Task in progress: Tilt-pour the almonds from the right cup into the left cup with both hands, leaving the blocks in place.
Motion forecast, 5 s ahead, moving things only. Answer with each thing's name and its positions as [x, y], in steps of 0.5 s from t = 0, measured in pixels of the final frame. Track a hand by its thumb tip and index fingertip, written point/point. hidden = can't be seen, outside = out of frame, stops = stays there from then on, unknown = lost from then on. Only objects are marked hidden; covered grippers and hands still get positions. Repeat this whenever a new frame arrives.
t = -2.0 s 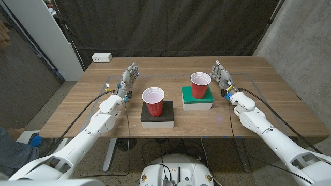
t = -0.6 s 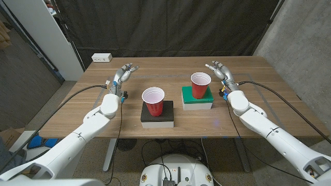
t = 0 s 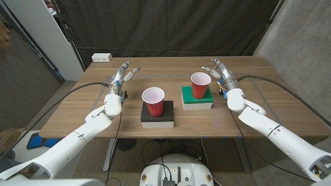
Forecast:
left robot hand: [141, 68]/[131, 62] [141, 70]/[132, 64] [140, 73]/[132, 66] [140, 77]/[131, 70] [141, 80]/[132, 73] [140, 84]/[132, 75] [140, 89]/[131, 79] [139, 95]/[130, 85] [139, 101]/[130, 90] [140, 106]/[132, 93] [145, 108]/[138, 93]

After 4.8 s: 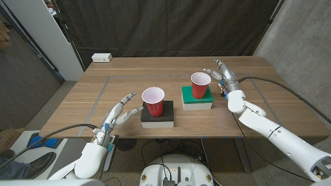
red plastic cup: [154, 101] [154, 101] [154, 101] [154, 100] [156, 100] [158, 98] [156, 97] [153, 95] [151, 92] [150, 90] [150, 89]
left robot hand: [143, 107]/[136, 93] [147, 109]/[141, 94] [153, 110]/[145, 95] [157, 111]/[148, 97] [161, 112]/[151, 98] [163, 110]/[152, 96] [161, 108]/[151, 95] [159, 105]/[149, 94] [158, 102]/[147, 92] [157, 100]/[146, 90] [157, 99]/[147, 90]
right robot hand: [203, 69]/[214, 60] [202, 70]/[213, 60] [202, 70]/[213, 60] [203, 70]/[214, 61] [204, 71]/[215, 62] [204, 71]/[215, 62] [203, 71]/[214, 62] [203, 72]/[213, 62] [207, 75]/[215, 64] [210, 78]/[219, 67] [210, 82]/[221, 71]

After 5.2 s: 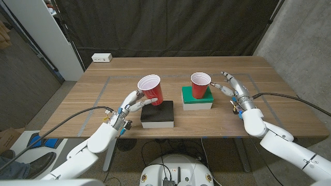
right robot hand: [210, 84]/[221, 72] [210, 87]/[220, 75] [209, 90]/[219, 77] [206, 92]/[216, 78] [203, 92]/[212, 78] [200, 91]/[209, 78] [197, 90]/[207, 78] [195, 89]/[205, 78] [194, 89]/[204, 79] stops

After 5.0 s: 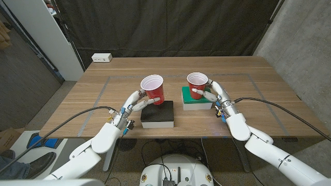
red plastic cup: [153, 89] [153, 88] [153, 88] [153, 88] [154, 87] [154, 87] [156, 87] [158, 88] [161, 89] [165, 90] [168, 91]
red plastic cup: [197, 85] [198, 84] [200, 78] [201, 77] [203, 77] [204, 77] [207, 80] [207, 83] [205, 84] [201, 85] [198, 85]
left robot hand: [160, 99]/[149, 89] [160, 98]/[149, 88] [160, 98]/[149, 88] [160, 97]/[150, 88] [160, 97]/[150, 87] [161, 97]/[151, 87] [162, 97]/[152, 87] [163, 97]/[154, 87] [166, 98]/[157, 88] [169, 99]/[161, 89] [172, 100]/[164, 89]
right robot hand: [192, 89]/[203, 80] [193, 88]/[204, 78] [195, 82]/[206, 72] [196, 81]/[207, 72] [198, 81]/[209, 72] [199, 81]/[211, 72] [201, 85]/[213, 76] [202, 89]/[214, 79] [199, 90]/[211, 80] [196, 90]/[208, 80] [194, 90]/[205, 79]

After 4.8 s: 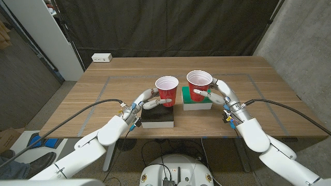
red plastic cup: [167, 90] [170, 91] [172, 91] [173, 91] [174, 91] [175, 91] stops
red plastic cup: [199, 85] [198, 84] [197, 83] [197, 81] [198, 78] [197, 77] [197, 76] [196, 76] [195, 75] [193, 73] [191, 70]
almonds: hidden hidden hidden hidden [199, 81] hidden hidden hidden hidden hidden [180, 82]
left robot hand: [171, 100]/[163, 89] [173, 101]/[165, 89] [175, 101]/[168, 89] [176, 102]/[169, 89] [176, 102]/[169, 89] [177, 101]/[170, 89] stops
right robot hand: [194, 90]/[205, 80] [193, 90]/[204, 78] [192, 90]/[203, 76] [193, 89]/[202, 73] [193, 88]/[202, 70] [193, 87]/[200, 68] [194, 87]/[198, 65] [194, 86]/[195, 64] [193, 85]/[191, 64] [192, 83]/[187, 63] [191, 81]/[184, 63]

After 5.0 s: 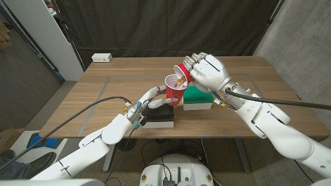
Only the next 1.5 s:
red plastic cup: [191, 70] [189, 68] [187, 64] [185, 60]
right robot hand: [191, 81]/[184, 63] [190, 79]/[180, 63] [190, 76]/[177, 60] [187, 72]/[173, 57]

